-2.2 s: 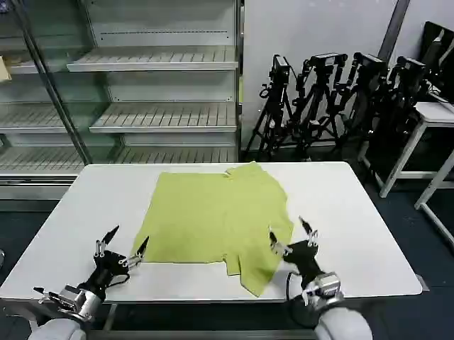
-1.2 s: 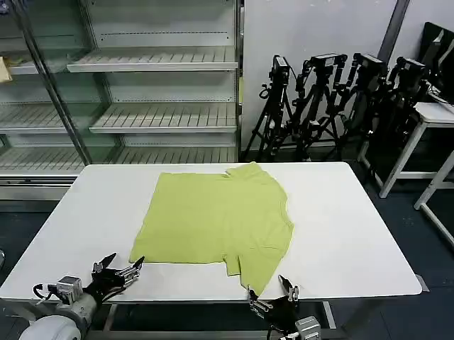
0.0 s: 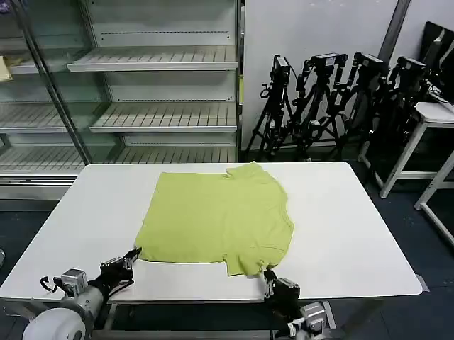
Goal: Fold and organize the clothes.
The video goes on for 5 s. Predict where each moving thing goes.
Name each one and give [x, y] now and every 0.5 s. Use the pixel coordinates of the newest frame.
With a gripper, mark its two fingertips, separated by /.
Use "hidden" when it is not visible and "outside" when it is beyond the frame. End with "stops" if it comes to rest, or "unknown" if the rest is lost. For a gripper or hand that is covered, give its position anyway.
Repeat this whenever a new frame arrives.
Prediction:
lime green T-shirt: [219, 218] [220, 209] [220, 205] [220, 201] [220, 200] [220, 200] [220, 201] [220, 201] [221, 202] [220, 210] [221, 225]
robot's left gripper: [139, 242]/[139, 242] [139, 218]/[139, 218] [147, 212]/[148, 212] [149, 206]/[150, 206] [140, 205]/[161, 205] [135, 201]/[157, 202] [136, 213]/[158, 214] [145, 222]/[146, 222] [148, 225]/[148, 225] [144, 233]/[145, 233] [143, 256]/[144, 256]
robot's right gripper: [264, 254]/[264, 254] [268, 226]/[268, 226] [270, 207]/[270, 207] [268, 201]/[268, 201] [257, 206]/[278, 199] [265, 207]/[286, 201] [272, 224]/[294, 218] [287, 230]/[287, 230] [285, 233]/[285, 233] [288, 239]/[288, 239] [295, 262]/[295, 262]

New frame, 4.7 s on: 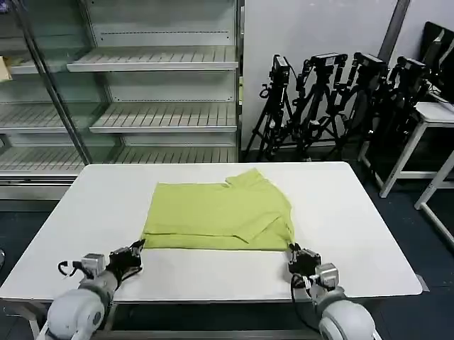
lime green T-shirt: [220, 214] [221, 232] [222, 236] [222, 239] stops
robot's left gripper: [143, 242]/[144, 242] [142, 262]/[142, 262] [128, 264]/[154, 267] [127, 238]/[153, 242] [131, 209]/[154, 212] [141, 197]/[161, 199] [144, 198]/[164, 200] [146, 199]/[161, 201] [155, 201]/[156, 201] stops
robot's right gripper: [291, 247]/[291, 247] [296, 269]/[296, 269] [292, 277]/[318, 268] [296, 241]/[322, 234] [276, 201]/[299, 196] [259, 183]/[279, 181] [252, 184]/[271, 183] [250, 186]/[264, 185] [256, 186]/[256, 186] [257, 183]/[257, 183] [264, 183]/[264, 183]

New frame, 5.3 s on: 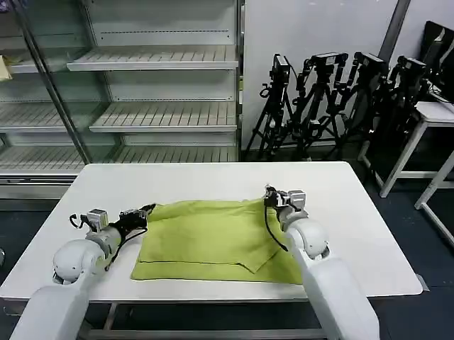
lime green T-shirt: [221, 242] [219, 246] [220, 249] [220, 251] [221, 253] [222, 254] [222, 254] [223, 254] [224, 253] [195, 248] [166, 243]
robot's left gripper: [154, 203]/[154, 203] [154, 212]/[155, 212] [153, 220]/[154, 220] [152, 223]/[153, 223] [152, 233]/[153, 233] [141, 233]/[163, 239] [136, 234]/[160, 236] [151, 246]/[151, 246] [155, 247]/[155, 247] [130, 230]/[130, 230] [82, 210]/[82, 210]
robot's right gripper: [268, 188]/[268, 188] [272, 203]/[272, 203] [273, 213]/[273, 213] [278, 216]/[278, 216] [278, 223]/[278, 223] [270, 228]/[293, 223] [275, 225]/[299, 219] [279, 224]/[304, 217] [278, 225]/[303, 218] [277, 225]/[303, 218] [274, 223]/[299, 217]

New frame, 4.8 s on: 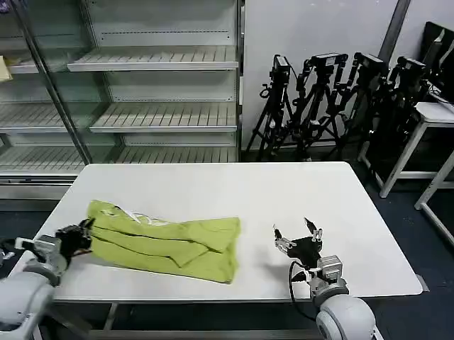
lime green T-shirt: [166, 244] [166, 243] [180, 245] [182, 246] [183, 247] [184, 248] [184, 248] [185, 248] [188, 248] [175, 244] [108, 231]
robot's left gripper: [92, 217]/[92, 217] [109, 203]/[109, 203] [168, 217]/[168, 217] [195, 225]/[195, 225] [188, 214]/[212, 224] [168, 200]/[193, 208] [141, 222]/[165, 226] [154, 234]/[154, 234] [158, 238]/[158, 238] [157, 232]/[157, 232] [78, 213]/[78, 213]

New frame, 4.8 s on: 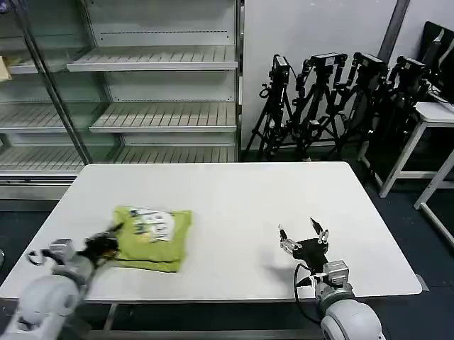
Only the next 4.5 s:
lime green T-shirt: [149, 239] [47, 220] [115, 237] [158, 235] [194, 237] [214, 240] stops
robot's left gripper: [125, 222]/[125, 222] [33, 191]/[33, 191] [137, 222]/[137, 222] [186, 215]/[187, 215] [199, 210]/[224, 207] [213, 195]/[238, 192] [157, 180]/[182, 182] [139, 186]/[164, 192] [128, 186]/[152, 194] [128, 187]/[152, 195]
robot's right gripper: [282, 224]/[308, 218] [280, 222]/[306, 217] [287, 224]/[313, 219] [289, 219]/[315, 213] [293, 213]/[319, 208] [293, 210]/[320, 206] [293, 200]/[319, 195] [292, 198]/[318, 193] stops

